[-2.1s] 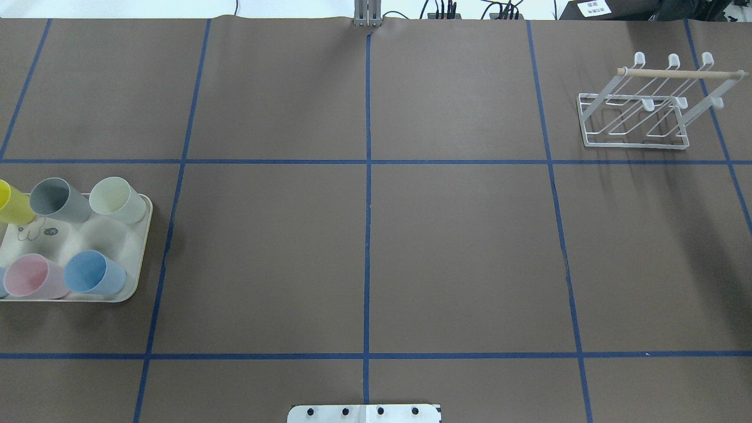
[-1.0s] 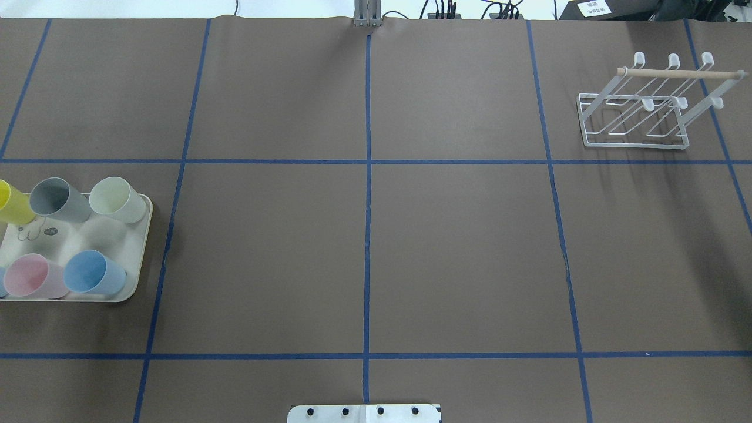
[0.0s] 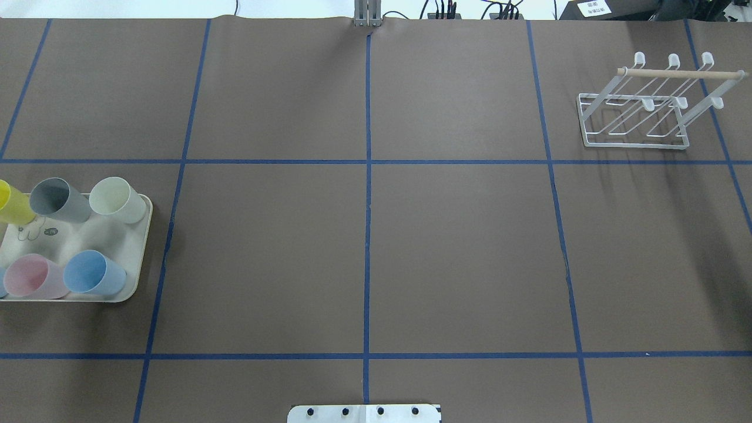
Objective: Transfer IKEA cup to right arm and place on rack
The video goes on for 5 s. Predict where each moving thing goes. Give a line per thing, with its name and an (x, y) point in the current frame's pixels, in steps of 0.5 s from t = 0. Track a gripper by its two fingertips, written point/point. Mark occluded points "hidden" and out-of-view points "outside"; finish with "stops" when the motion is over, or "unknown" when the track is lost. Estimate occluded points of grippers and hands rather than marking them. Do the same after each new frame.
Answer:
yellow cup: (12, 202) (12, 202) (12, 202) (12, 206) (9, 197) (2, 163) (0, 138) (7, 121) (83, 121) (175, 125) (246, 125)
robot's left gripper: outside outside outside outside/(3, 214) outside outside outside outside (78, 123)/(80, 122) (183, 136)/(185, 135) (235, 150)/(236, 149)
robot's right gripper: outside outside outside outside outside (751, 164)/outside (723, 156)/outside (675, 141)/(707, 141) (610, 117)/(645, 122) (509, 117)/(548, 120) (419, 130)/(458, 136)

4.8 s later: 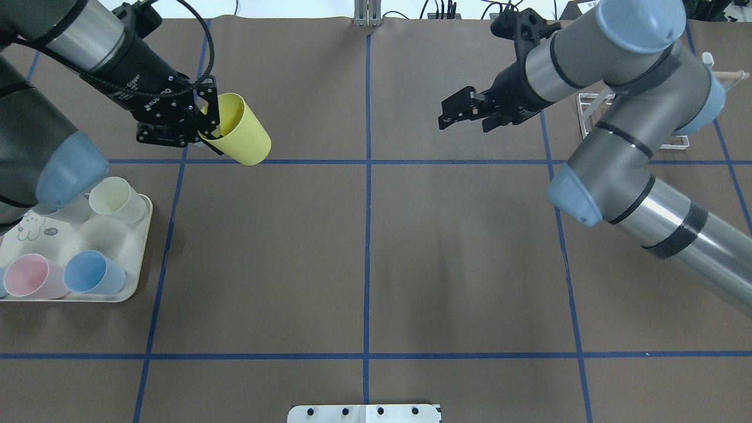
yellow cup: (239, 128) (262, 117) (286, 106) (300, 95) (305, 84) (299, 71) (298, 71) (306, 84) (316, 100) (321, 107) (323, 110)
robot's left gripper: (222, 149)/(223, 148) (251, 152)/(253, 151) (270, 141)/(271, 140) (302, 123)/(303, 121) (306, 119)/(306, 117) (306, 102)/(306, 99) (312, 105)/(311, 102) (319, 113)/(319, 111) (330, 132)/(330, 129) (336, 140)/(335, 137) (337, 144)/(336, 137)
robot's right gripper: (445, 125)/(485, 128) (385, 128)/(424, 144) (364, 105)/(399, 135) (353, 88)/(381, 126) (357, 75)/(376, 120) (361, 58)/(373, 107) (359, 47)/(367, 97) (347, 68)/(357, 109) (340, 82)/(352, 117) (335, 88)/(347, 120) (331, 95)/(342, 119)

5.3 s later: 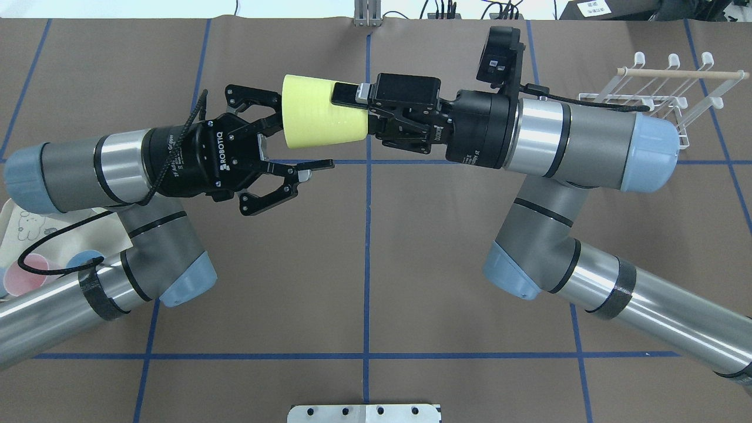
yellow cup: (324, 112) (350, 93) (451, 74) (592, 54) (618, 68) (640, 85) (661, 101) (653, 107) (642, 113) (636, 116) (636, 116)
robot's left gripper: (335, 155)/(331, 125) (301, 174)/(285, 98) (269, 154)/(252, 88) (264, 154)/(253, 97) (265, 157)/(256, 101) (267, 156)/(259, 101) (268, 157)/(259, 102) (268, 157)/(260, 102) (264, 156)/(257, 102) (206, 142)/(210, 99) (97, 115)/(115, 85)
robot's right gripper: (333, 95)/(344, 119) (365, 74)/(373, 99) (476, 56)/(489, 73) (593, 40)/(617, 48) (642, 71)/(674, 70) (655, 91)/(689, 86) (656, 93)/(690, 87) (656, 96)/(689, 89) (647, 95)/(689, 86) (639, 93)/(683, 84) (636, 91)/(680, 82)

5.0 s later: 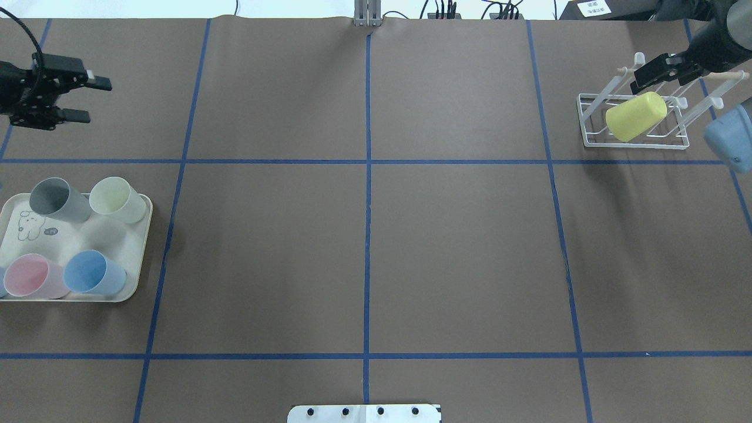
light blue cup: (0, 281) (0, 281) (0, 281) (0, 281) (0, 281) (0, 281) (0, 281) (0, 281) hidden (49, 196) (164, 157)
robot's left gripper: (101, 114)/(119, 83) (10, 154)/(43, 142) outside outside outside outside outside outside outside outside (145, 152)/(146, 151)
robot's right gripper: (636, 91)/(680, 82) (635, 90)/(679, 82) (622, 92)/(667, 86) (613, 96)/(658, 92) (613, 98)/(657, 93) (613, 98)/(657, 94) (613, 99)/(657, 95) (613, 99)/(657, 94) (602, 100)/(646, 97) (560, 94)/(600, 103) (526, 88)/(556, 113)

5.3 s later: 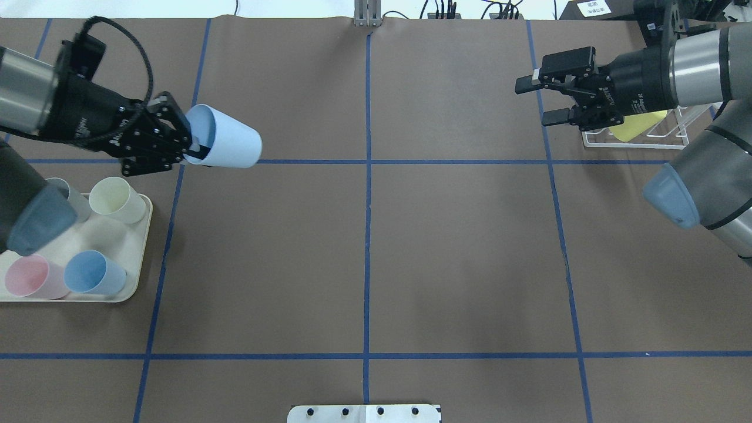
light blue cup: (223, 137) (314, 131) (321, 125) (315, 132) (316, 146) (321, 157) (325, 162) (333, 165) (379, 137) (448, 101) (527, 80)
robot's left gripper: (222, 161)/(223, 159) (314, 159)/(314, 156) (325, 155)/(325, 153) (317, 161)/(316, 158) (322, 184)/(322, 181) (330, 195)/(330, 192) (336, 199)/(336, 196) (337, 206)/(334, 192) (284, 207)/(264, 132) (190, 156)/(190, 98) (94, 120)/(110, 81)
robot's right gripper: (516, 90)/(540, 121) (500, 94)/(513, 131) (456, 121)/(461, 161) (399, 125)/(403, 170) (366, 121)/(370, 170) (355, 125)/(360, 174) (347, 129)/(352, 177) (342, 134)/(346, 169) (372, 116)/(372, 150) (480, 66)/(479, 95) (556, 39)/(572, 56)

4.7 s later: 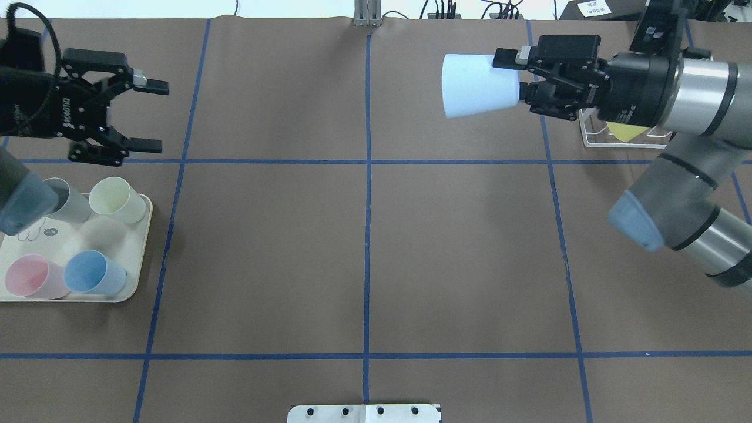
light blue cup: (481, 85) (560, 76) (639, 68) (668, 72) (684, 81) (700, 89) (703, 93) (700, 98) (690, 106) (684, 110) (678, 115)
robot's left gripper: (142, 136)/(150, 87) (63, 121)/(85, 91) (1, 122)/(36, 108) outside/(8, 126) outside/(5, 129) outside/(5, 129) outside/(5, 129) outside/(6, 129) outside/(7, 129) outside/(3, 136) outside
robot's right gripper: (511, 51)/(517, 75) (591, 40)/(612, 52) (662, 50)/(691, 50) (695, 68)/(726, 63) (697, 78)/(728, 73) (697, 80)/(727, 76) (693, 78)/(723, 74) (690, 85)/(720, 81) (679, 92)/(708, 88) (671, 94)/(700, 90) (657, 87)/(698, 82)

